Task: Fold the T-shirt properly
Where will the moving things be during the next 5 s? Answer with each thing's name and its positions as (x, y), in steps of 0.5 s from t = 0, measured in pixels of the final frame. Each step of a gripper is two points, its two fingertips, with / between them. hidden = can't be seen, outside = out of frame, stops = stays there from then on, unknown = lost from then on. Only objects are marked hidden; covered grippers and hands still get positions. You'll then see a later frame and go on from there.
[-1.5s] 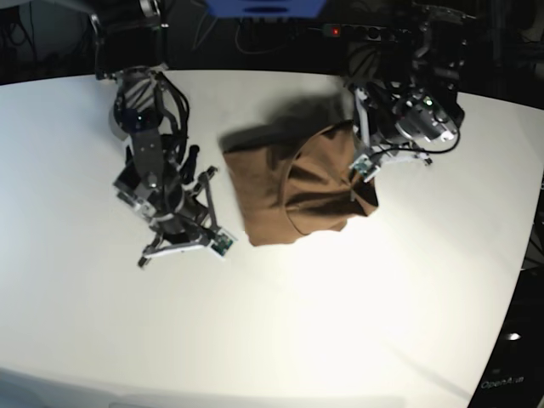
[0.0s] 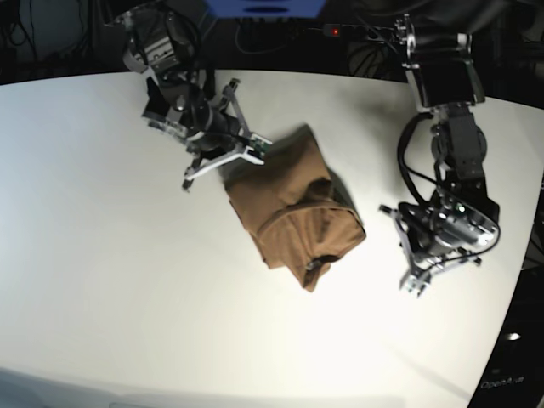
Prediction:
brown T-shirt: (292, 208) (292, 208) (290, 209) (289, 218) (288, 224) stops
robot's left gripper: (417, 252)/(415, 250) (357, 193)/(355, 192) (356, 215)/(353, 213) (334, 244)/(332, 243) (336, 268)/(334, 266) (407, 212)/(404, 210) (427, 167)/(424, 166) (441, 148)/(438, 146) (438, 141)/(435, 140) (450, 133)/(448, 131) (445, 133)/(442, 132)
robot's right gripper: (236, 152)/(236, 152) (186, 214)/(186, 215) (198, 214)/(197, 215) (235, 170)/(235, 170) (216, 170)/(215, 170) (212, 248)/(211, 249) (271, 241)/(271, 242) (294, 206)/(293, 206) (254, 247)/(253, 248) (275, 251)/(275, 252) (279, 261)/(279, 262)

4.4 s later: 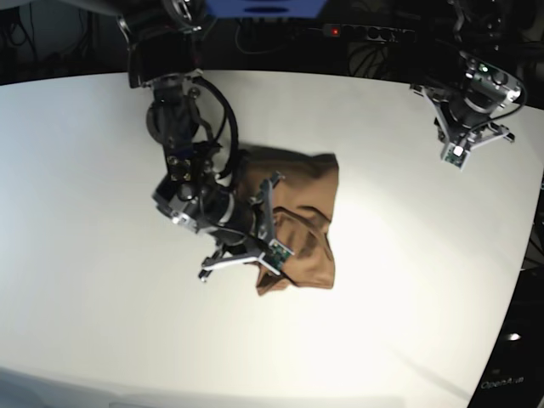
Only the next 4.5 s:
robot's left gripper: (449, 137)/(446, 136) (444, 133)/(442, 132) (445, 134)/(442, 132) (443, 135)/(441, 133) (447, 125)/(444, 123) (502, 100)/(500, 98) (498, 71)/(496, 70) (406, 20)/(403, 19) (353, 24)/(351, 24) (348, 46)/(346, 46)
robot's right gripper: (272, 250)/(272, 251) (282, 261)/(281, 262) (255, 257)/(254, 257) (261, 274)/(260, 275) (118, 220)/(117, 220) (73, 115)/(72, 115) (68, 25)/(67, 25) outside (154, 9)/(154, 9) (154, 37)/(153, 37)

